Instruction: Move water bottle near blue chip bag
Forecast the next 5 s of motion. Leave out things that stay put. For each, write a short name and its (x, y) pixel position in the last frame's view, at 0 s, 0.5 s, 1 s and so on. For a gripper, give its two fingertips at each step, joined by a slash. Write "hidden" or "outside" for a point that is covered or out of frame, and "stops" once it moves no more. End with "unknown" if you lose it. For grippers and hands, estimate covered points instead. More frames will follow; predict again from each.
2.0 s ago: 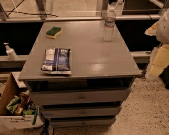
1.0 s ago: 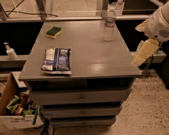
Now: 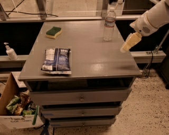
robot gripper with yellow fingers: (122, 51)/(130, 25) (120, 47)/(130, 25) (119, 47)/(130, 26) (118, 44)/(130, 26) (115, 42)/(127, 26) (112, 41)/(123, 25) (107, 39)/(119, 23) (104, 36)/(114, 21) (102, 32)/(110, 20) (104, 30)/(107, 23) (106, 29)/(109, 22)

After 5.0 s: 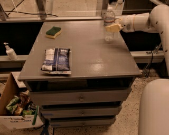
clear plastic water bottle: (109, 25) (109, 24) (105, 26) (94, 33) (78, 37) (66, 41) (63, 44) (68, 39) (70, 40) (71, 43) (70, 44)
blue chip bag: (57, 61) (57, 61) (57, 61) (57, 61) (57, 61) (55, 62) (54, 61) stops
robot gripper with yellow fingers: (106, 29)/(109, 22) (105, 28)/(108, 21) (102, 31)/(105, 24) (92, 38)/(94, 30) (76, 44)/(78, 35) (64, 48)/(66, 38) (62, 51)/(63, 40) (66, 46)/(68, 35) (68, 46)/(70, 36) (69, 49)/(71, 39) (69, 50)/(70, 40)

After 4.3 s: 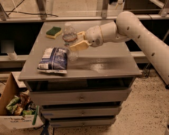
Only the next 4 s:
clear plastic water bottle: (71, 42) (70, 43) (70, 44) (70, 45) (71, 46) stops
robot gripper with yellow fingers: (69, 48)/(71, 39) (69, 49)/(70, 40) (68, 51)/(70, 41) (68, 51)/(69, 42) (69, 55)/(71, 41) (73, 60)/(74, 39) (81, 60)/(82, 36) (89, 56)/(92, 34) (99, 53)/(103, 32)

